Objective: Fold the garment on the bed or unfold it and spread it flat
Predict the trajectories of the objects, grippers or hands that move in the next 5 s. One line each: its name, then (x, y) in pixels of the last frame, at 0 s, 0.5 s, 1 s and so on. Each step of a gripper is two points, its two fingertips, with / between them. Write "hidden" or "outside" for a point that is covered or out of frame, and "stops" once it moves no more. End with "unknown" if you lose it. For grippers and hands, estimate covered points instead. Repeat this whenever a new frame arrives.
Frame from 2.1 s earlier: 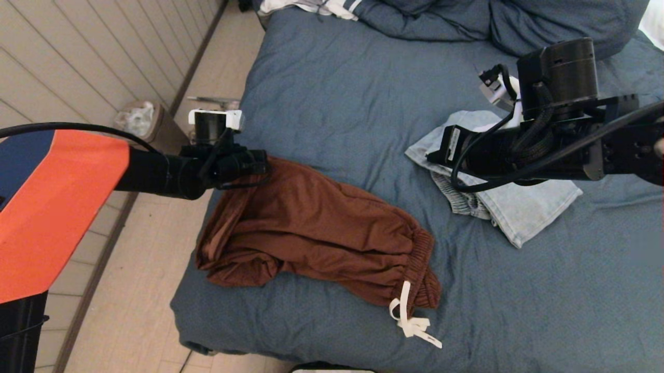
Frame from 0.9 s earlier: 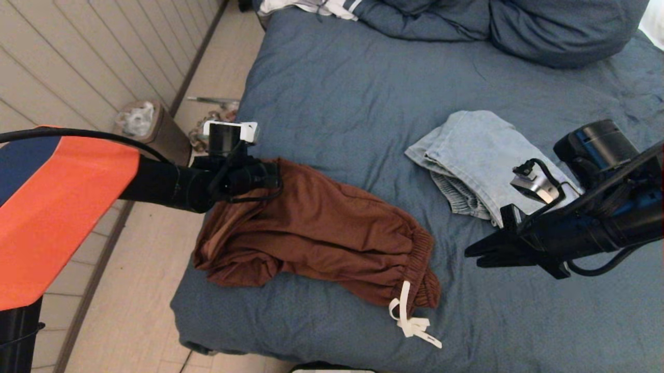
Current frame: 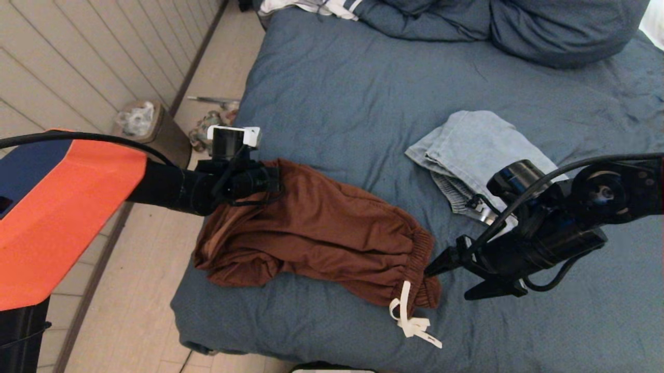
brown shorts: (316, 236) (316, 236) (316, 236) (316, 236) (316, 224) (316, 198) (316, 164) (308, 147) (301, 135) (289, 122) (284, 112)
robot's left gripper: (273, 174)/(274, 174) (276, 177)/(276, 177) (278, 177)/(278, 177) (279, 175)/(280, 175) (267, 142)/(268, 142) (240, 90)/(241, 90) (202, 33)/(203, 33) outside outside outside outside
robot's right gripper: (424, 277)/(465, 296) (405, 248)/(444, 266) (404, 237)/(426, 247) (407, 233)/(408, 234) (401, 199)/(403, 200) (417, 170)/(420, 171) (439, 145)/(441, 146) (440, 145)/(442, 146) (448, 152)/(449, 152) (446, 148)/(446, 148) (472, 113)/(470, 114)

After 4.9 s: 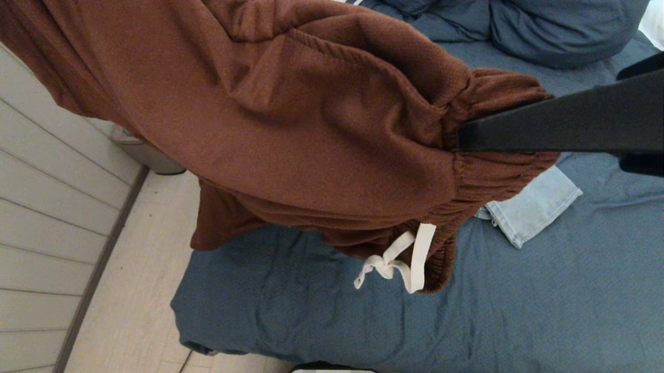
brown shorts: (285, 112) (280, 112) (308, 146) (330, 172) (329, 185) stops
robot's left gripper: outside outside outside (220, 48)/(221, 48) (241, 86)/(242, 86) (233, 90)/(254, 88) (205, 86)/(240, 80) (232, 188)/(233, 188) (253, 248)/(254, 249) (291, 270)/(292, 270) (262, 227)/(263, 227)
robot's right gripper: (460, 129)/(459, 129) (472, 105)/(472, 107) (441, 133)/(443, 134) (438, 142)/(440, 143) (428, 163)/(430, 163) (420, 169)/(437, 171) (430, 160)/(453, 164) (457, 180)/(458, 180) (436, 167)/(437, 167) (420, 172)/(421, 172) (417, 178)/(418, 178)

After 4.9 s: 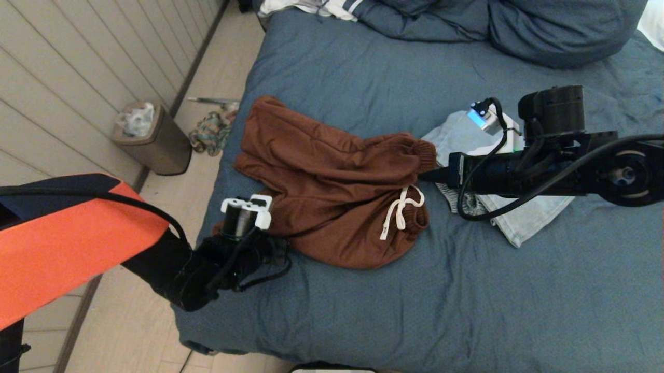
brown shorts: (324, 187) (331, 184) (334, 182) (334, 182) (334, 182) (334, 182) (334, 182) (333, 181) (331, 179) (326, 168) (328, 156)
robot's left gripper: (268, 236)/(268, 236) (238, 174)/(239, 174) (259, 150)/(260, 150) (249, 153)/(250, 153) (251, 204)/(252, 204) (274, 240)/(275, 240) (275, 243)/(276, 243) (275, 244)/(276, 244) (275, 245)/(276, 245) (280, 246)/(281, 246) (283, 249)/(284, 249)
robot's right gripper: (417, 176)/(418, 177) (415, 182)/(416, 182) (413, 186)/(414, 186) (416, 183)/(417, 183) (420, 210)/(421, 210) (376, 262)/(394, 258) (358, 275)/(392, 263) (340, 248)/(374, 241) (344, 234)/(347, 233) (345, 171)/(348, 171) (399, 133)/(401, 134)

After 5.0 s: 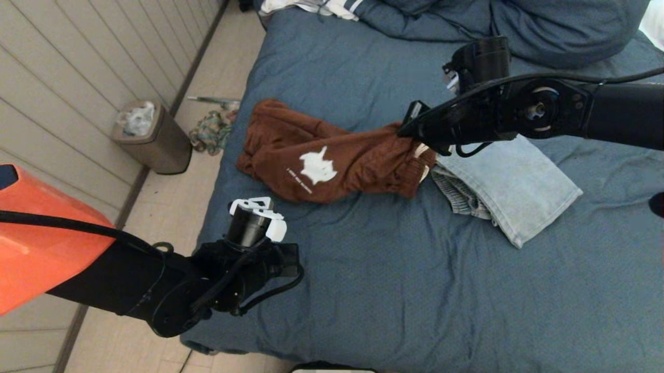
brown shorts: (328, 156) (330, 156) (330, 158) (330, 159) (330, 159) (330, 159) (330, 164) (330, 183) (328, 215) (330, 239) (328, 247)
robot's left gripper: (283, 249)/(284, 249) (295, 253)/(296, 253) (329, 239)/(342, 241) (298, 193)/(331, 195) (299, 186)/(326, 188) (313, 190)/(314, 190) (304, 187)/(305, 187) (265, 208)/(266, 208) (237, 279)/(238, 280) (232, 312)/(233, 312) (225, 318)/(239, 325)
robot's right gripper: (399, 133)/(401, 134) (410, 142)/(412, 143) (408, 147)/(410, 149) (405, 149)/(407, 150) (405, 145)/(407, 146) (407, 145)/(409, 146) (413, 151)/(415, 152) (418, 195)/(421, 196) (424, 263)/(427, 264) (421, 315)/(424, 315) (416, 327)/(435, 325)

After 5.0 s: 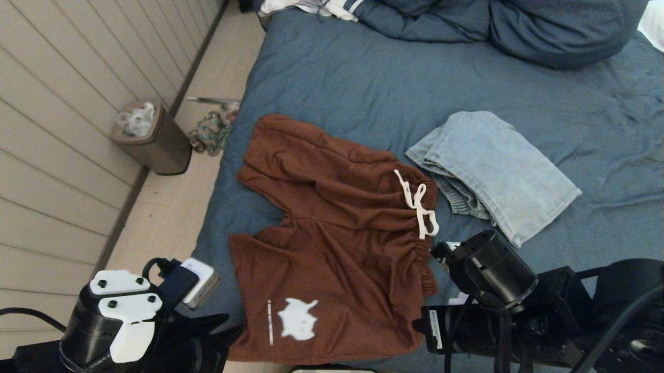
light blue denim shorts: (495, 174) (495, 174) (495, 174) (495, 174) (495, 174) (495, 174) (495, 174) (495, 174) (495, 171) (485, 157) (469, 136)
robot's left gripper: (225, 318)/(239, 325) (210, 294)/(250, 314) (244, 223)/(246, 223) (299, 189)/(300, 189) (337, 187)/(338, 186) (341, 195)/(342, 195) (341, 197)/(342, 197) (342, 197)/(343, 197) (343, 198)/(344, 198) (343, 197)/(344, 197) (341, 192)/(342, 192)
robot's right gripper: (416, 327)/(435, 325) (413, 325)/(455, 321) (443, 220)/(445, 221) (464, 148)/(466, 148) (467, 153)/(468, 153) (450, 177)/(471, 173) (440, 184)/(477, 175) (446, 176)/(488, 166) (463, 169)/(480, 166) (477, 141)/(491, 138) (476, 109)/(493, 108)

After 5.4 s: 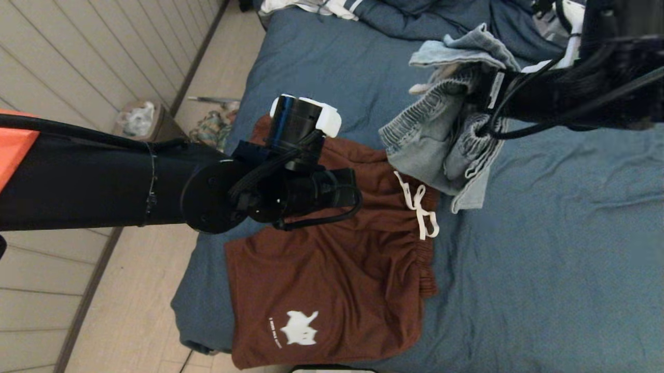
light blue denim shorts: (457, 119) (442, 121) (423, 127) (407, 136) (398, 146) (394, 157) (392, 164) (391, 169) (389, 171) (384, 174) (380, 177)
robot's left gripper: (339, 187)/(340, 187) (335, 171)/(336, 171) (330, 157)/(332, 156) (311, 160)/(339, 155) (289, 148)/(328, 134) (295, 155)/(333, 137) (280, 155)/(314, 135) (289, 155)/(325, 133) (296, 153)/(324, 136) (308, 145)/(310, 144) (294, 153)/(295, 152)
robot's right gripper: (468, 94)/(484, 97) (458, 85)/(472, 91) (440, 89)/(454, 94) (411, 100)/(425, 105) (403, 102)/(417, 107) (393, 116)/(405, 123) (393, 118)/(405, 124) (385, 126)/(397, 132) (378, 129)/(390, 135) (377, 131)/(389, 137) (375, 135)/(387, 141)

